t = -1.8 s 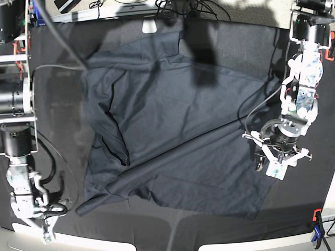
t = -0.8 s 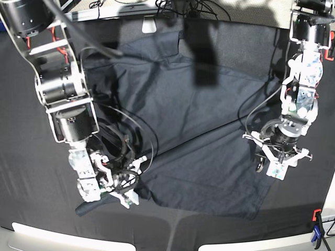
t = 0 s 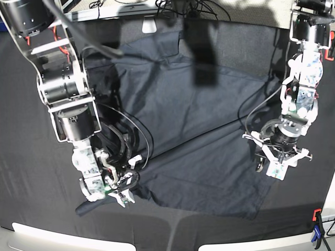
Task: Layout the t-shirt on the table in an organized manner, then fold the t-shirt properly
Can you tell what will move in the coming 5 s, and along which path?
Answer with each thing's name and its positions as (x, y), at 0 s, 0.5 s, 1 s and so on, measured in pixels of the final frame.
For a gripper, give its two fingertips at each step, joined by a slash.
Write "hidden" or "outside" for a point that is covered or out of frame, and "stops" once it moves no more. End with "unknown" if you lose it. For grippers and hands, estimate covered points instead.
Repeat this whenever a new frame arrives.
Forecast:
dark gray t-shirt: (177, 132) (173, 132) (169, 133) (166, 133) (166, 133) (166, 133) (170, 131) (184, 124) (182, 124) stops
robot's left gripper: (267, 174)/(255, 170) (267, 173)/(255, 169) (267, 172)/(256, 168) (273, 169)/(262, 165) (304, 128)/(294, 128) (301, 103)/(292, 104) (311, 102)/(311, 102) (330, 81)/(329, 81) (333, 94)/(323, 97) (304, 118)/(292, 117) (296, 117)/(284, 115)
robot's right gripper: (118, 167)/(118, 167) (48, 157)/(48, 158) (35, 154)/(27, 156) (37, 173)/(31, 172) (72, 160)/(66, 159) (83, 161)/(78, 160) (84, 161)/(78, 160) (85, 161)/(79, 160) (86, 164)/(81, 163) (90, 151)/(84, 152) (85, 99)/(77, 104)

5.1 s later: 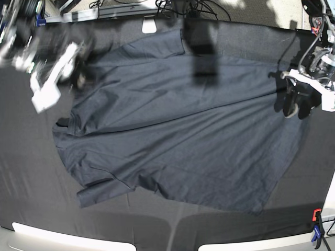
dark gray t-shirt: (181, 124) (181, 124) (181, 124) (181, 124) (180, 124) (172, 116) stops
robot's left gripper: (297, 118)/(285, 116) (297, 119)/(285, 117) (297, 119)/(285, 117) (297, 119)/(285, 117) (297, 119)/(285, 116) (298, 118)/(285, 115) (298, 117)/(285, 114) (310, 110)/(297, 106) (329, 89)/(319, 79) (307, 60)/(302, 49) (295, 60)/(292, 49)
robot's right gripper: (91, 85)/(82, 90) (101, 56)/(94, 65) (100, 67)/(94, 77) (104, 62)/(98, 73) (89, 58)/(89, 58) (61, 40)/(61, 40) (62, 33)/(61, 33) (56, 46)/(56, 46) (58, 50)/(57, 51) stops

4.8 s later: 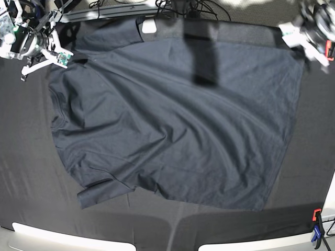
dark gray t-shirt: (171, 116) (171, 116) (171, 116) (171, 116) (171, 115) (171, 115) (170, 121) (169, 134) (172, 134) (175, 129) (171, 136)
robot's left gripper: (294, 56)/(291, 45) (297, 59)/(294, 48) (296, 71)/(292, 61) (297, 58)/(295, 47) (296, 69)/(294, 59) (294, 59)/(294, 58) (292, 65)/(292, 65) (310, 103)/(310, 102) (332, 93)/(332, 92) outside (315, 125)/(314, 125)
robot's right gripper: (57, 50)/(57, 50) (55, 49)/(55, 50) (55, 49)/(55, 49) (55, 49)/(55, 49) (55, 49)/(55, 49) (54, 49)/(54, 49) (49, 55)/(49, 55) (41, 89)/(40, 90) (58, 80)/(58, 81) (62, 76)/(62, 76) (59, 93)/(59, 93)

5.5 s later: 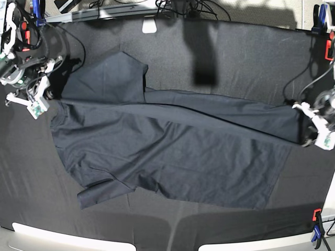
robot's left gripper: (300, 146)/(300, 145) (297, 150)/(296, 150) (303, 153)/(292, 147) (280, 134)/(268, 124) (256, 111)/(242, 99) (258, 109)/(245, 97) (259, 109)/(245, 97) (259, 109)/(245, 97) (259, 109)/(245, 97) (258, 108)/(245, 96) (261, 109)/(247, 98)
robot's right gripper: (55, 96)/(55, 96) (52, 102)/(51, 102) (52, 105)/(42, 113) (70, 91)/(59, 101) (89, 63)/(81, 72) (114, 44)/(110, 52) (109, 60)/(104, 68) (118, 54)/(114, 63) (116, 55)/(112, 64) (109, 66)/(108, 67) (105, 119)/(105, 120)

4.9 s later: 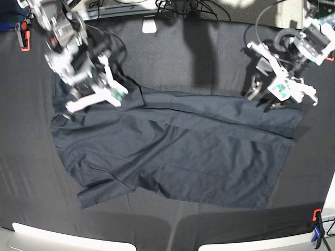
robot's left gripper: (261, 109)/(248, 98) (261, 109)/(247, 98) (258, 109)/(244, 99) (254, 110)/(240, 100) (254, 110)/(240, 100) stops
robot's right gripper: (106, 104)/(106, 105) (105, 157)/(104, 158) (105, 176)/(103, 178) (112, 173)/(103, 181) (92, 185)/(82, 187) (92, 176)/(82, 178) (95, 165)/(86, 167) (96, 169)/(95, 169) (111, 171)/(111, 171) (143, 126)/(142, 126) (156, 101)/(156, 101)

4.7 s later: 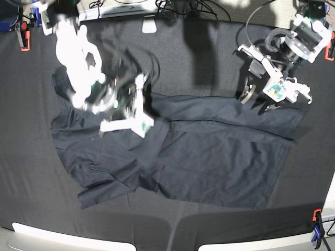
robot's left gripper: (255, 112)/(241, 102) (255, 112)/(241, 102) (276, 110)/(264, 98) (298, 107)/(291, 95) (284, 115)/(281, 104) (286, 114)/(284, 102) (291, 110)/(290, 99) (289, 106)/(289, 105) (287, 106)/(287, 105) stops
robot's right gripper: (147, 110)/(147, 111) (160, 95)/(155, 101) (159, 103)/(153, 112) (144, 80)/(138, 89) (101, 73)/(94, 80) (79, 79)/(70, 85) (78, 79)/(70, 85) (86, 76)/(78, 83) (88, 61)/(80, 69) (99, 75)/(93, 83) (88, 67)/(82, 74)

